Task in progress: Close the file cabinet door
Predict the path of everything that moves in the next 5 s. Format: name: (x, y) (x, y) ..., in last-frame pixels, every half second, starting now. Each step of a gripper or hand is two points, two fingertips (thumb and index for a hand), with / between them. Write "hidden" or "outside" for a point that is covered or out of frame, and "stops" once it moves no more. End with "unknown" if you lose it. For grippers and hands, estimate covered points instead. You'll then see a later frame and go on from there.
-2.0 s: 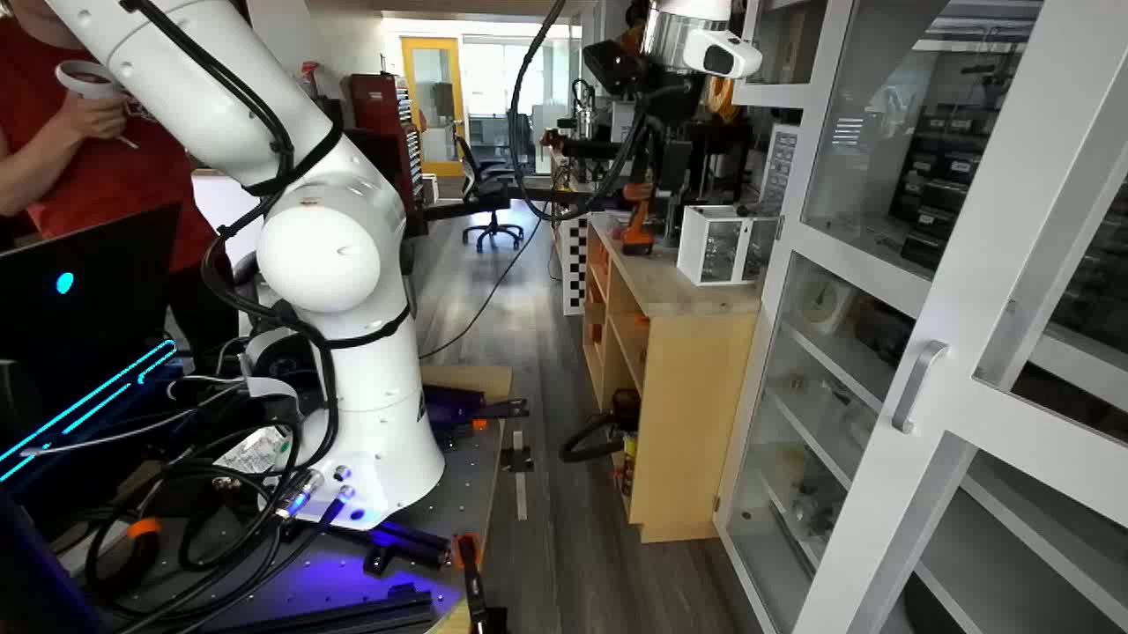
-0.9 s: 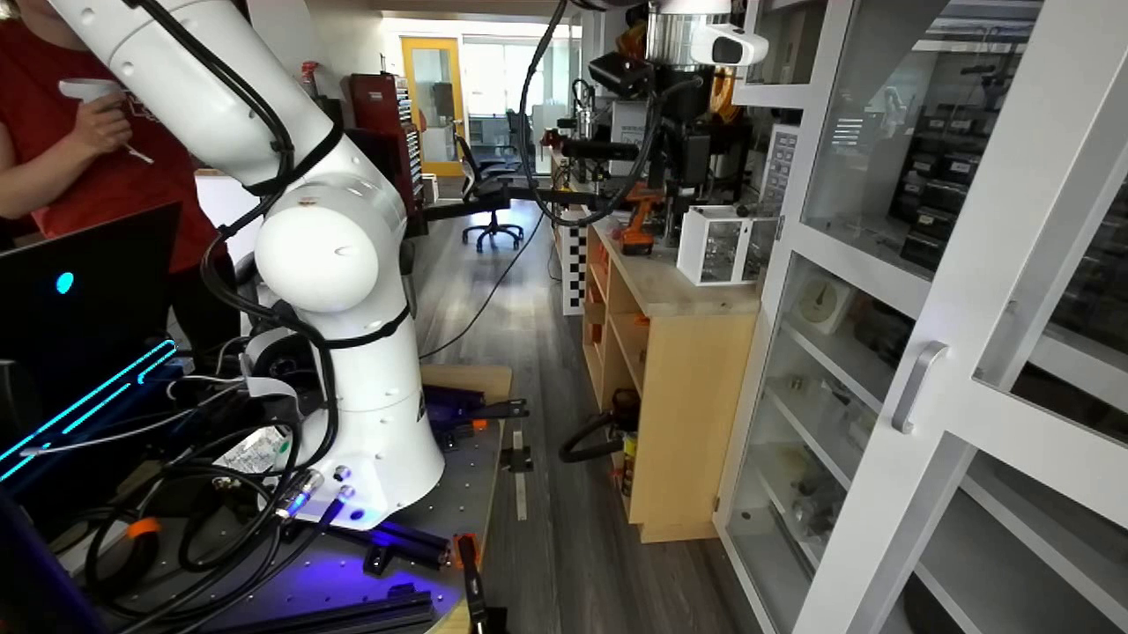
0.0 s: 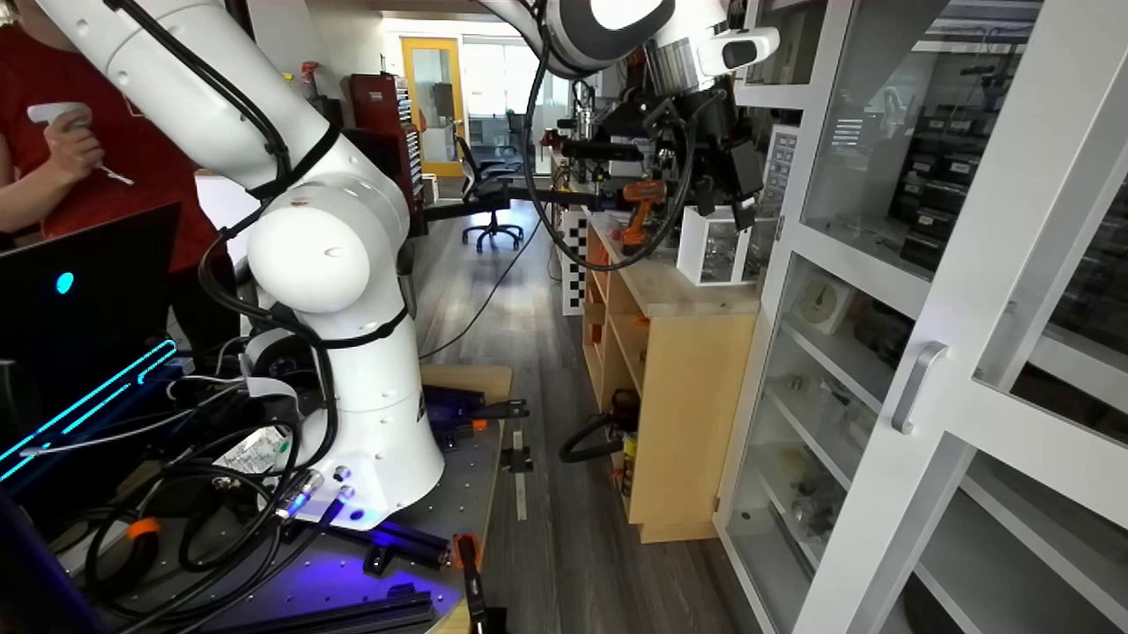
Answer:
white VR controller: (65, 125) (64, 137) (85, 127) (108, 116) (119, 115) (115, 115) (112, 102) (102, 98) (96, 99) (99, 112) (111, 129)
human hand: (58, 118)/(88, 113) (53, 133)/(85, 126) (80, 122)/(109, 115) (108, 110)/(134, 103) (123, 108)/(147, 101) (117, 111)/(143, 103) (113, 102)/(138, 92) (104, 97)/(127, 86) (98, 97)/(119, 85) (104, 111)/(126, 99) (115, 129)/(137, 116)
gripper: (747, 224)/(711, 213) (766, 242)/(728, 229) (767, 246)/(730, 233) (776, 256)/(736, 244) (814, 275)/(765, 262) (865, 305)/(803, 289) (887, 315)/(821, 298) (885, 319)/(820, 302) (897, 332)/(829, 313) (922, 350)/(845, 330) (927, 380)/(848, 354)

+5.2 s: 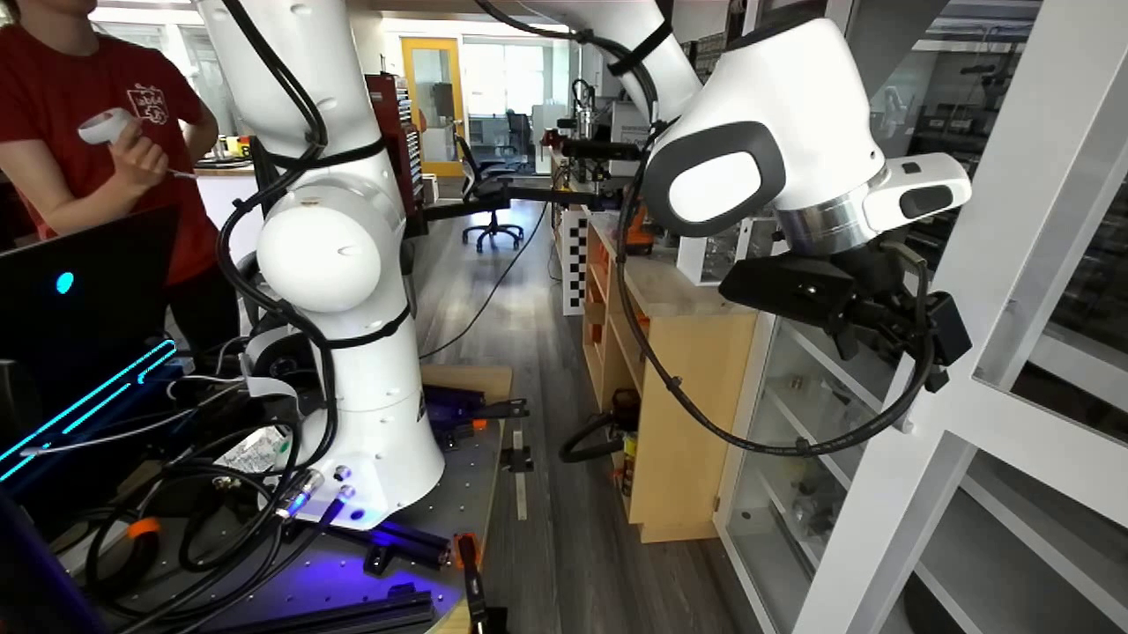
white framed glass cabinet door: (1008, 384) (1008, 384) (1008, 384) (1008, 384) (1008, 384) (1008, 384) (1008, 384) (1016, 388) (1033, 398) (1053, 411) (1062, 418)
white VR controller: (116, 136) (115, 141) (113, 146) (117, 150) (120, 151) (120, 148) (145, 138) (176, 131) (212, 134) (259, 138) (269, 131)
human hand: (120, 136)/(141, 123) (118, 142)/(140, 131) (117, 149)/(138, 138) (121, 153)/(143, 142) (125, 155)/(148, 144) (125, 151)/(146, 139) (149, 142)/(171, 128) (181, 135)/(203, 123) (216, 140)/(238, 129) (258, 142)/(281, 134) (265, 134)/(291, 127)
gripper: (934, 384)/(854, 357) (962, 363)/(876, 341) (963, 358)/(902, 342) (963, 392)/(889, 365) (953, 403)/(882, 376) (934, 390)/(906, 380) (922, 387)/(907, 382) (937, 381)/(921, 376) (964, 372)/(948, 368) (999, 365)/(982, 361) (1043, 359)/(1026, 357)

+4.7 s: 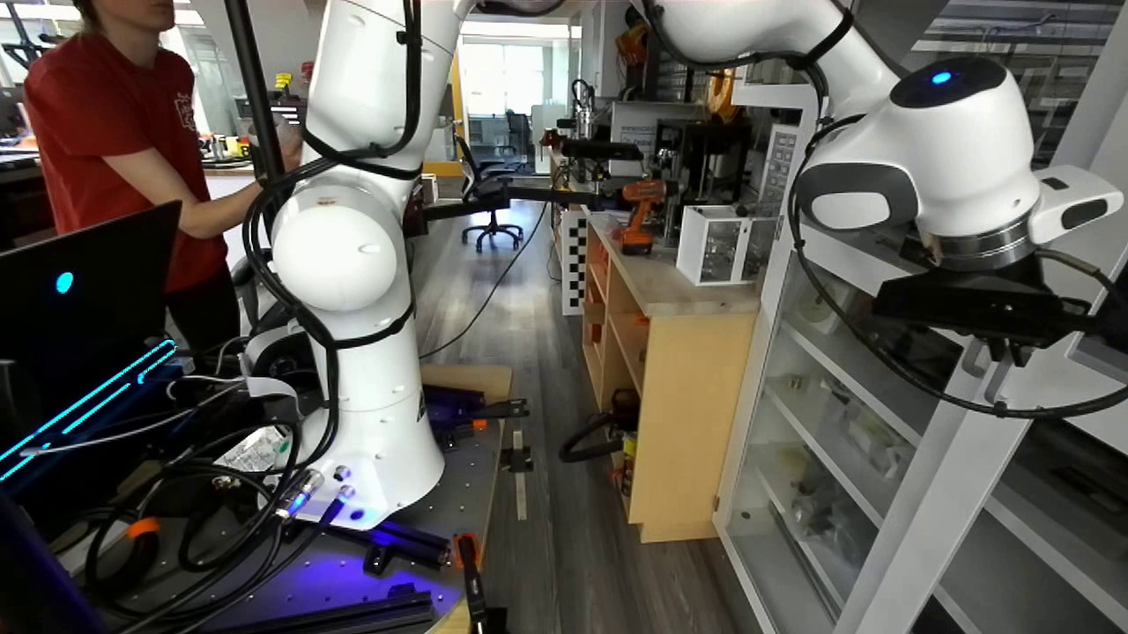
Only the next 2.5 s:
white VR controller: (282, 139) (258, 125) (234, 110) (211, 97) (189, 88) (171, 81)
human hand: (279, 141)/(301, 134) (254, 128)/(281, 121) (229, 114)/(261, 109) (205, 102)/(240, 97) (179, 91)/(216, 88) (159, 83)/(197, 81)
gripper: (1020, 361)/(1003, 358) (1045, 359)/(1028, 357) (1040, 380)/(986, 373) (1038, 370)/(949, 365) (1015, 360)/(929, 359) (988, 336)/(906, 333)

